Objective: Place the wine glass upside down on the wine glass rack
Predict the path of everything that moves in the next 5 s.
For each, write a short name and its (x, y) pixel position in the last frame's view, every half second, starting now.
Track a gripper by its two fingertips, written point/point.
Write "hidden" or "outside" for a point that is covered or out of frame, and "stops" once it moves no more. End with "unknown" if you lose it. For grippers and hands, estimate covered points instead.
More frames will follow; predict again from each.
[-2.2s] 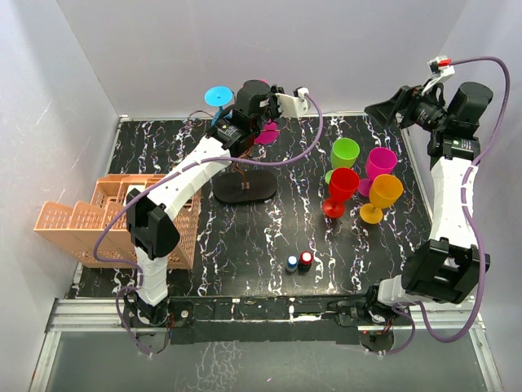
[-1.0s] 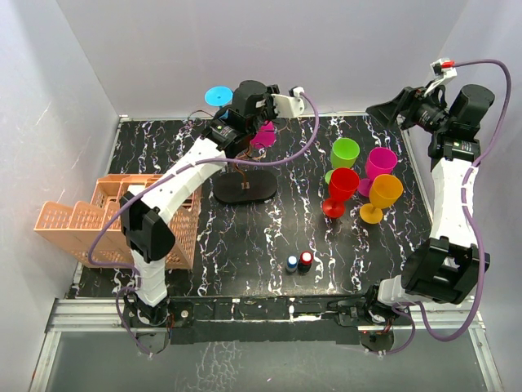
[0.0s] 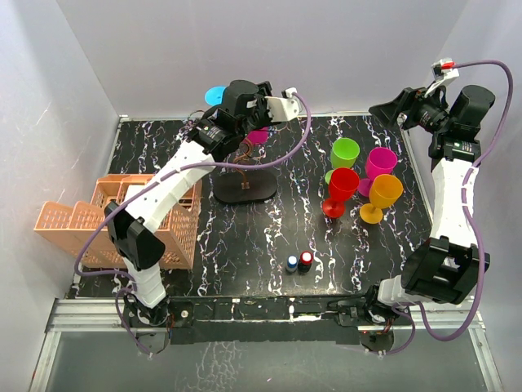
green wine glass: (343, 158) (343, 158) (343, 158) (343, 158) (342, 147) (340, 118) (337, 89) (328, 86) (318, 92) (317, 95) (316, 98)
robot's left gripper: (251, 92)/(258, 109) (253, 95)/(264, 119) (244, 74)/(267, 107) (241, 76)/(264, 108) (239, 77)/(262, 109) (232, 78)/(256, 108) (239, 82)/(267, 106) (257, 96)/(283, 110) (253, 98)/(274, 102) (265, 100)/(276, 101) (270, 103)/(277, 103)
robot's right gripper: (371, 107)/(392, 102) (373, 107)/(394, 101) (348, 122)/(370, 113) (352, 146)/(367, 139) (354, 150)/(358, 148) (357, 124)/(358, 124) (358, 81)/(359, 80) (345, 76)/(346, 75) (337, 80)/(338, 79) (335, 83)/(336, 82) (334, 86)/(335, 84)

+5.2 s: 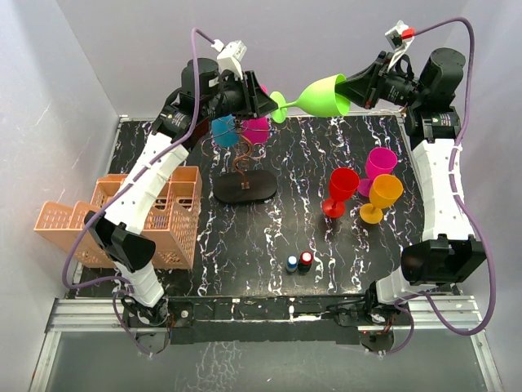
green wine glass: (316, 99) (315, 100) (310, 107) (276, 84) (226, 83) (177, 92) (166, 135) (177, 146) (195, 146) (207, 143) (205, 137)
robot's left gripper: (271, 105)/(278, 105) (273, 106)/(278, 106) (272, 103)/(273, 103) (236, 74)/(237, 74) (183, 44)/(184, 45) (144, 63)/(146, 65) (142, 102)/(142, 104) (169, 121)/(170, 122) (190, 116)/(190, 118) (205, 112)/(205, 113) (200, 105)/(200, 107)
robot's right gripper: (334, 86)/(335, 85) (333, 87)/(334, 86) (330, 94)/(334, 87) (334, 97)/(344, 82) (335, 99)/(345, 84) (335, 103)/(346, 89) (338, 104)/(349, 90) (339, 106)/(350, 92) (341, 106)/(352, 92) stops

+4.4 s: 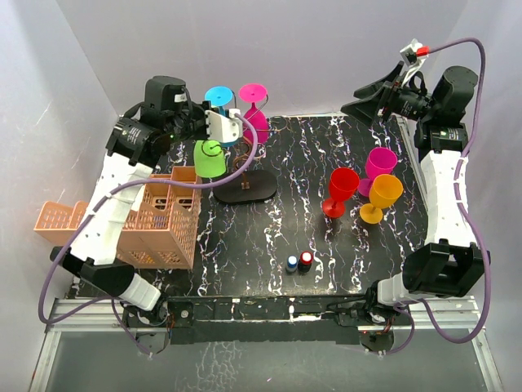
green wine glass: (208, 145) (206, 138) (203, 135) (202, 139) (203, 144) (205, 145) (204, 143) stops
robot's left gripper: (203, 114)/(203, 115) (202, 107)/(202, 108) (195, 104)/(195, 106) (191, 109)/(191, 110) (195, 116)/(196, 118) (198, 119)/(199, 123) (198, 120)/(200, 127) (196, 118)/(199, 134) (183, 109)/(191, 136) (162, 90)/(183, 126) (160, 91)/(182, 126)
robot's right gripper: (342, 106)/(354, 92) (342, 109)/(354, 95) (343, 109)/(355, 95) (344, 109)/(356, 96) (345, 109)/(357, 95) (346, 110)/(358, 96) (346, 111)/(359, 98) (353, 110)/(372, 93) (360, 134)/(383, 115) (340, 176)/(356, 157) (342, 178)/(358, 162)

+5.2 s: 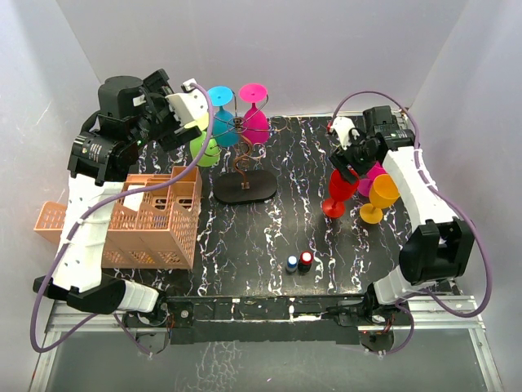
red wine glass: (340, 191) (338, 191) (338, 167) (336, 127) (331, 86) (316, 63) (296, 82) (292, 87) (287, 92) (272, 85) (293, 86)
robot's left gripper: (159, 90)/(182, 126) (159, 89)/(182, 124) (152, 79)/(183, 110) (164, 73)/(199, 96) (190, 78)/(220, 99) (218, 83)/(241, 93) (238, 83)/(256, 87) (256, 89)/(262, 90) (255, 88)/(256, 88) (229, 63)/(231, 63) (262, 56)/(263, 58)
robot's right gripper: (342, 179)/(356, 164) (345, 176)/(349, 172) (345, 158)/(346, 157) (359, 106)/(360, 105) (369, 70)/(371, 70) (341, 57)/(343, 56) (322, 74)/(323, 73) (318, 78)/(319, 77) (313, 83)/(321, 76) (335, 79)/(361, 67) (365, 80)/(394, 76)

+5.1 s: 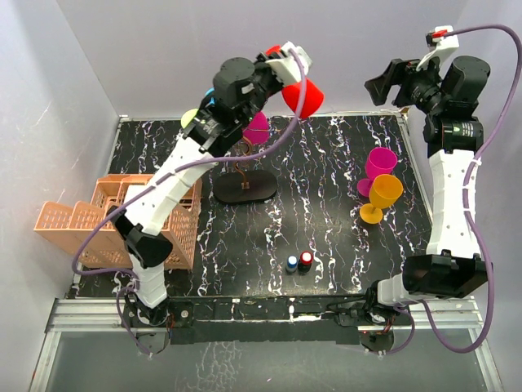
red wine glass: (296, 87) (301, 110) (295, 125) (285, 128) (281, 133) (277, 138) (275, 144) (276, 147) (281, 149) (285, 147) (286, 141)
robot's left gripper: (269, 60)/(270, 62) (288, 82)/(289, 84) (285, 97)/(285, 98) (277, 99)/(277, 101) (274, 105)/(274, 107) (270, 108)/(270, 110) (268, 115)/(269, 116) (271, 118)/(271, 120) (276, 120)/(277, 121) (280, 117)/(281, 119) (280, 110)/(280, 112)
robot's right gripper: (367, 82)/(396, 78) (374, 85)/(401, 81) (376, 88)/(402, 85) (379, 89)/(404, 87) (380, 90)/(404, 89) (382, 90)/(406, 89) (383, 91)/(406, 89) (383, 92)/(406, 91) stops

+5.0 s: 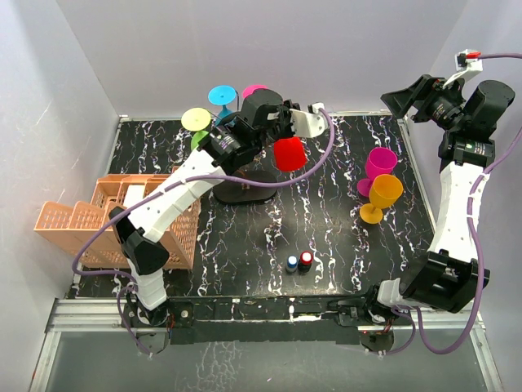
red wine glass: (286, 141) (282, 141) stops
magenta wine glass: (378, 169) (378, 169) (378, 169) (378, 169) (378, 169) (378, 169) (378, 169) (378, 169) (378, 169) (373, 159) (363, 137)
robot's left gripper: (280, 110)/(281, 112) (275, 113)/(276, 118) (273, 114)/(274, 121) (269, 115)/(270, 126) (265, 113)/(267, 129) (259, 110)/(262, 128) (242, 99)/(247, 118) (226, 60)/(248, 89) (218, 54)/(246, 83) stops
robot's right gripper: (384, 95)/(406, 94) (384, 95)/(406, 95) (385, 97)/(406, 97) (386, 96)/(408, 96) (387, 98)/(408, 99) (388, 98)/(409, 99) (392, 104)/(418, 103) (401, 131)/(431, 125) (393, 156)/(414, 153) (383, 163)/(388, 162) (376, 133)/(378, 132)

